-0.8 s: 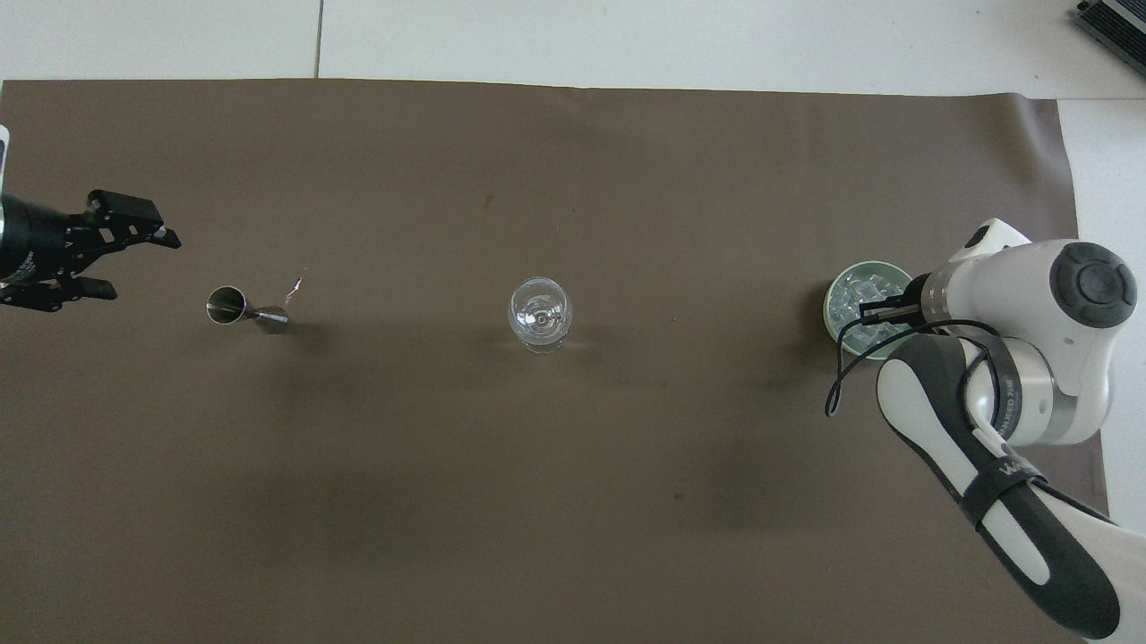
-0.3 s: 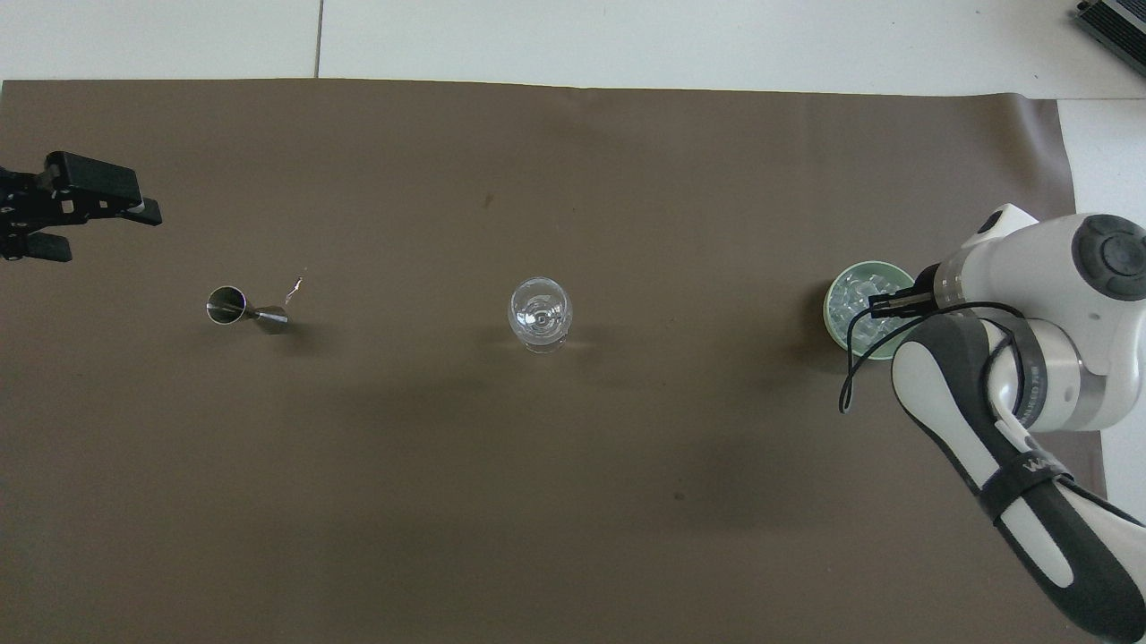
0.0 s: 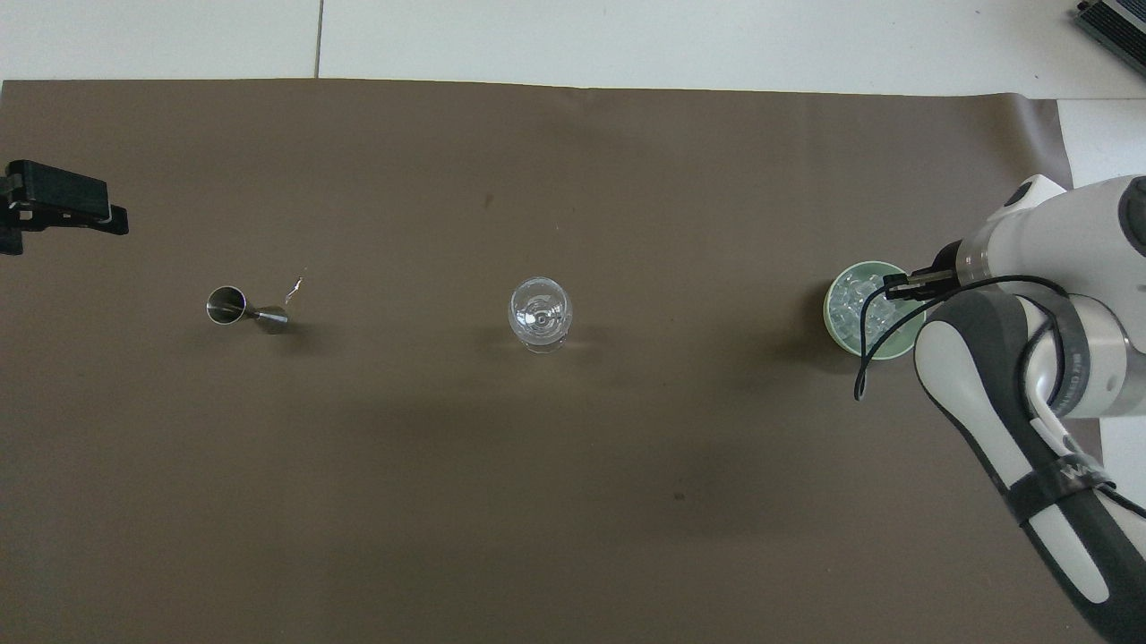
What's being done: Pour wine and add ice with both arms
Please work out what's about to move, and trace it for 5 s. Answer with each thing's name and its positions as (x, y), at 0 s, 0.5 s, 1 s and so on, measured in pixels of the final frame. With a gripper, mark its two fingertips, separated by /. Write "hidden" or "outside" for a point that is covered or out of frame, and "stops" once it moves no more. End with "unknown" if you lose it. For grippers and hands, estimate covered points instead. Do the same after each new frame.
robot's left gripper: (116, 221)/(17, 241) (128, 261)/(23, 271) (114, 282)/(8, 294) stops
robot's right gripper: (908, 290)/(892, 292) (914, 275)/(897, 275) (885, 255)/(866, 253) (862, 251)/(843, 248) (810, 254)/(791, 250) (736, 245)/(717, 239) (647, 268)/(629, 261) (571, 294)/(553, 287) (546, 305)/(528, 299) stops

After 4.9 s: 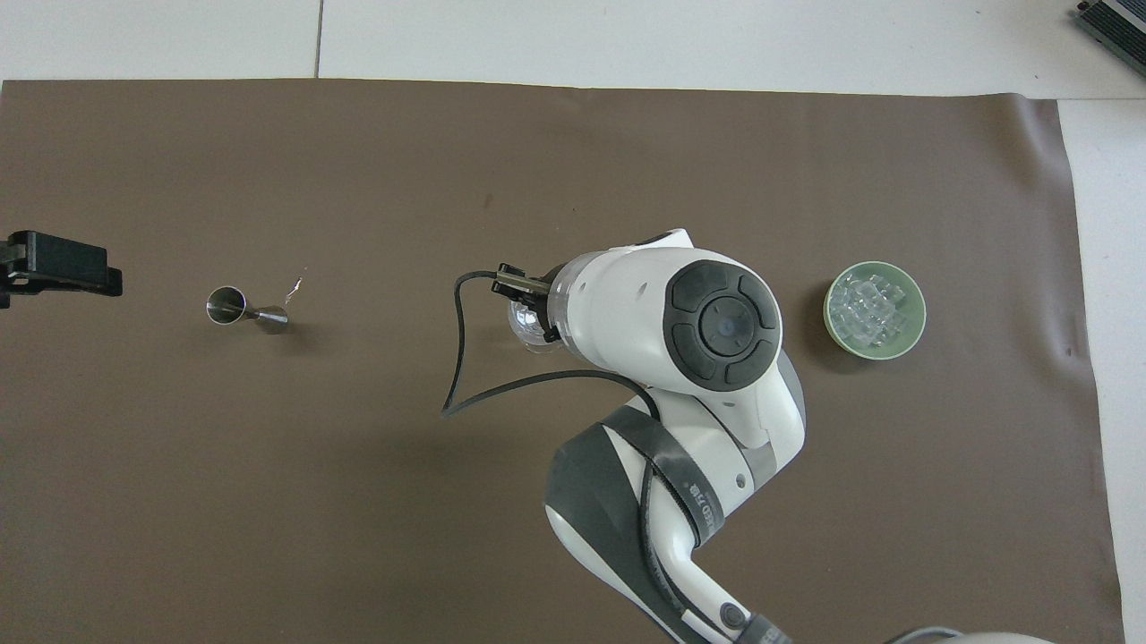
robot's right gripper: (543, 298)/(525, 292) (548, 301)/(520, 290) (640, 265)/(568, 237) (818, 230)/(738, 203) (935, 248)/(847, 223) (1038, 265)/(944, 244) (1057, 281)/(962, 265) (1091, 300)/(991, 285) (1084, 303)/(984, 289) stops

